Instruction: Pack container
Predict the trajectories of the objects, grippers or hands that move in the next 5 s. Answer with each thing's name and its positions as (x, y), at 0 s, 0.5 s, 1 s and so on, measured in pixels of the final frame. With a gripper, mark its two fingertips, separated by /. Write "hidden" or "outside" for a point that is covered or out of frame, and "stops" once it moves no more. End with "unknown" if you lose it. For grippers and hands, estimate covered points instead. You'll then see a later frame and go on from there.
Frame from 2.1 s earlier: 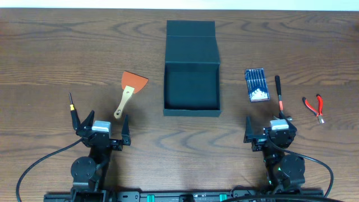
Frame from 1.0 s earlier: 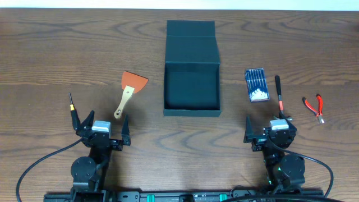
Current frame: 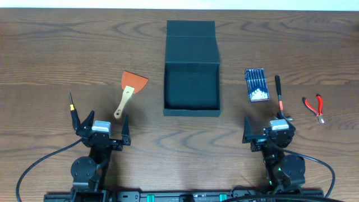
robot's left gripper: (95, 113)/(126, 116) (86, 122)/(117, 120) (84, 113)/(116, 110) (84, 117)/(116, 113) (85, 119)/(116, 115) (85, 119)/(116, 116) (85, 119)/(116, 116) (85, 121)/(116, 118) stops
robot's right gripper: (245, 117)/(276, 113) (251, 108)/(281, 106) (272, 66)/(305, 69) (258, 75)/(285, 72) (242, 80)/(266, 74) (246, 80)/(270, 74) (244, 88)/(268, 84) (242, 90)/(266, 89) (241, 89)/(265, 89) (242, 88)/(264, 88) (245, 87)/(262, 87)

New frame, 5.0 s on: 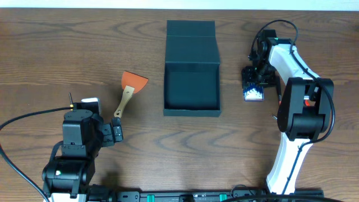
blue precision screwdriver set: (253, 84) (253, 84) (247, 74) (214, 61) (190, 75) (193, 83) (193, 88) stops
robot's right gripper: (245, 87)/(262, 87) (245, 87)/(262, 87) (245, 70)/(262, 69) (205, 71)/(219, 57) (187, 84)/(194, 68) (192, 93)/(198, 78) (192, 102)/(202, 83) (209, 58)/(237, 50) (291, 52)/(321, 71) (291, 83)/(315, 104) (275, 96)/(295, 115)

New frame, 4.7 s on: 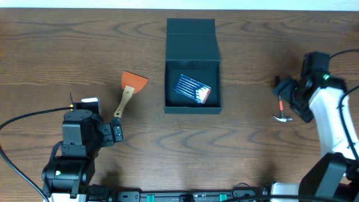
small black and red hammer: (280, 99) (280, 99) (280, 99) (280, 99) (280, 99) (280, 99) (279, 100) (278, 100) (271, 102) (264, 104) (263, 105)
robot's right gripper: (279, 94)/(301, 114) (273, 100)/(292, 119) (274, 103)/(289, 125) (275, 108)/(288, 130) (278, 110)/(289, 130) (278, 114)/(289, 131) (278, 117)/(287, 132) (280, 121)/(284, 127) (280, 122)/(283, 126) stops

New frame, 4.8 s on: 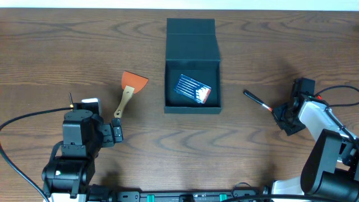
small black and red hammer: (264, 104) (263, 106) (261, 107) (259, 103) (255, 91) (234, 78) (221, 72) (211, 69) (198, 75) (189, 83) (189, 83)
robot's right gripper: (281, 124)/(281, 124) (281, 125)/(281, 125) (281, 127)/(281, 127) (281, 121)/(281, 121) (278, 105)/(278, 105) (262, 82)/(262, 82) (234, 77)/(234, 77) (234, 59)/(234, 59) (219, 64)/(219, 64) (210, 71)/(210, 71) (212, 74)/(212, 74)

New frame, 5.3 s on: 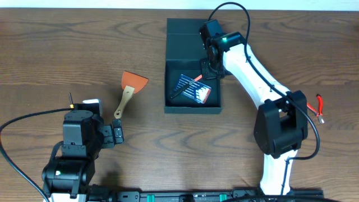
small black and red hammer: (190, 84) (192, 88) (199, 88) (204, 88) stops
robot's right gripper: (213, 76)/(213, 76) (213, 81)/(213, 81) (204, 83)/(224, 80) (232, 52)/(260, 54) (297, 79)/(329, 85) (298, 94)/(326, 96) (291, 106)/(318, 104) (294, 112)/(319, 110) (295, 112)/(318, 111) (299, 112)/(309, 112) (303, 112)/(306, 112)

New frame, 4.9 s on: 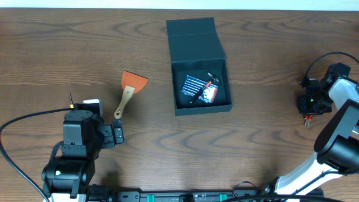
red-handled pliers: (310, 112) (310, 112) (297, 91) (226, 61) (205, 70) (201, 77) stops
robot's left gripper: (87, 124)/(118, 122) (87, 124)/(118, 122) (87, 124)/(118, 122) (87, 124)/(118, 122) (87, 124)/(118, 122) (88, 124)/(118, 122) (88, 124)/(119, 122) (89, 118)/(121, 117) (96, 86)/(125, 93) (107, 96)/(131, 106) (110, 90)/(132, 100)
robot's right gripper: (302, 112)/(306, 112) (304, 112)/(305, 112) (290, 89)/(291, 89) (218, 65)/(218, 64) (199, 72)/(199, 71) (197, 82)/(197, 80) (196, 94)/(196, 78) (194, 80)/(206, 58) (266, 40)/(300, 41) (298, 48)/(329, 59) (286, 66)/(314, 76)

